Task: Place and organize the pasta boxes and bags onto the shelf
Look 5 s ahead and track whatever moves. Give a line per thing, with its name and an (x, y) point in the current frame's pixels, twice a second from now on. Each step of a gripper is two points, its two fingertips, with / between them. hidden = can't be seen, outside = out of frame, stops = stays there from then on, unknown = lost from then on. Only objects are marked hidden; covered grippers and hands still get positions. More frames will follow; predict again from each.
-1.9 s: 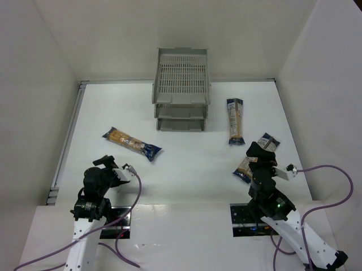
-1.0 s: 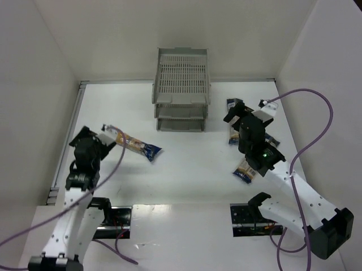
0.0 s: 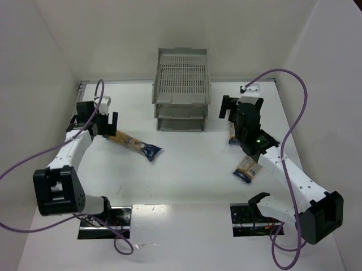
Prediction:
yellow and blue spaghetti bag: (132, 144) (132, 144) (132, 144) (132, 144) (132, 144) (133, 146) (136, 153) (144, 147) (155, 102) (172, 61) (181, 60)
robot's left gripper: (98, 127)/(116, 130) (93, 136)/(111, 144) (113, 125)/(128, 135) (128, 126)/(127, 144) (133, 132)/(127, 147) (129, 141)/(127, 145) (132, 150)/(131, 157) (138, 147)/(140, 154) (150, 109)/(156, 114) (173, 62)/(179, 62) (182, 68)/(187, 67)
robot's right gripper: (225, 104)/(247, 105) (219, 107)/(240, 107) (226, 106)/(248, 108) (220, 111)/(241, 110) (217, 112)/(237, 109) (217, 112)/(238, 109) (218, 112)/(238, 109) (228, 109)/(250, 108) (230, 107)/(252, 108) (232, 107)/(254, 110) (231, 113)/(253, 115)

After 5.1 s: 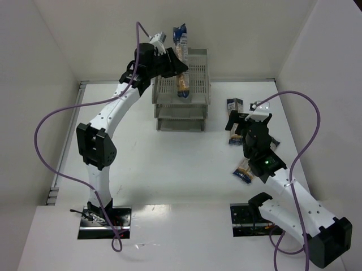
yellow and blue spaghetti bag: (182, 61) (188, 74) stops
blue-ended spaghetti bag with white label: (235, 121) (235, 121) (235, 121) (235, 121) (234, 122) (233, 139) (226, 150) (218, 154) (215, 157) (206, 154) (191, 141)
robot's left gripper: (181, 68)/(188, 67) (177, 54)/(189, 54) (148, 65)/(165, 66) (116, 90)/(135, 89) (114, 91)/(134, 91) (109, 93)/(128, 92) (108, 100)/(127, 99) (107, 100)/(126, 99) (108, 101)/(127, 99) (109, 100)/(128, 99) (111, 99)/(130, 98)
robot's right gripper: (231, 114)/(253, 116) (231, 115)/(252, 117) (228, 99)/(246, 103) (225, 120)/(242, 124) (231, 120)/(237, 122) (231, 137)/(237, 139) (223, 149)/(230, 151) (214, 151)/(221, 153) (212, 154)/(219, 156) (202, 152)/(209, 153) (187, 140)/(194, 140)

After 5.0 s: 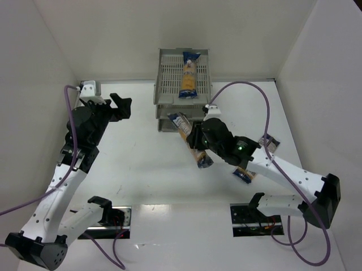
blue-ended spaghetti bag with white label: (191, 140) (186, 130) (183, 118) (181, 115) (181, 115) (180, 114) (180, 113) (179, 113) (178, 113) (178, 109) (180, 98)
robot's left gripper: (111, 99)/(130, 98) (111, 97)/(131, 96) (119, 109)/(137, 109) (142, 129)/(156, 132) (170, 150)/(181, 159) (172, 135)/(185, 143) (173, 130)/(186, 139) (171, 132)/(183, 143) (148, 119)/(165, 127) (135, 124)/(153, 129) (134, 124)/(153, 129)
robot's right gripper: (187, 138)/(194, 138) (183, 128)/(190, 127) (179, 114)/(186, 115) (177, 112)/(184, 113) (178, 111)/(185, 112) (173, 108)/(186, 111) (179, 107)/(193, 110) (193, 118)/(194, 119) (178, 143)/(178, 143) (175, 136)/(175, 136) (177, 116)/(177, 116)

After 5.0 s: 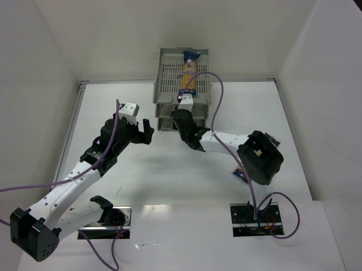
blue-ended spaghetti bag with white label: (256, 158) (256, 158) (256, 158) (256, 155) (247, 147) (236, 143) (233, 143) (233, 143) (232, 139) (228, 150) (200, 162)
robot's left gripper: (134, 124)/(153, 129) (136, 125)/(154, 130) (137, 126)/(155, 131) (137, 123)/(155, 128) (135, 124)/(153, 130) (134, 124)/(152, 129) (136, 125)/(153, 131) (135, 125)/(153, 130) (135, 124)/(153, 130) (133, 123)/(151, 128) (123, 121)/(142, 124)
robot's right gripper: (177, 116)/(177, 116) (174, 115)/(192, 115) (244, 127)/(258, 140) (266, 142)/(276, 157) (262, 137)/(263, 138) (229, 123)/(244, 131) (220, 140)/(237, 145) (226, 142)/(244, 146) (231, 139)/(232, 140) (225, 149)/(228, 150) (198, 165)/(201, 165)

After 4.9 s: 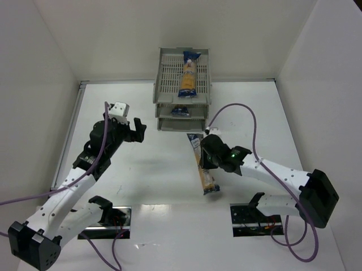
blue-ended spaghetti bag with white label: (204, 164) (179, 152) (179, 134) (181, 133) (181, 133) (181, 126) (181, 113) (182, 110) stops
robot's left gripper: (126, 121)/(145, 125) (115, 122)/(134, 123) (116, 123)/(135, 124) (117, 124)/(136, 125) (118, 126)/(137, 127) (118, 126)/(137, 127) (118, 127)/(137, 128) (119, 126)/(137, 128) (119, 129)/(137, 130) (117, 132)/(135, 132) (114, 133)/(132, 132)
robot's right gripper: (201, 163)/(204, 163) (178, 152)/(182, 151) (175, 130)/(179, 130) (173, 132)/(186, 131) (179, 162)/(179, 162) (179, 151)/(179, 151) (186, 133)/(186, 133) (184, 135)/(192, 133) (199, 136)/(219, 138) (242, 126)/(258, 138) (249, 119)/(266, 131)

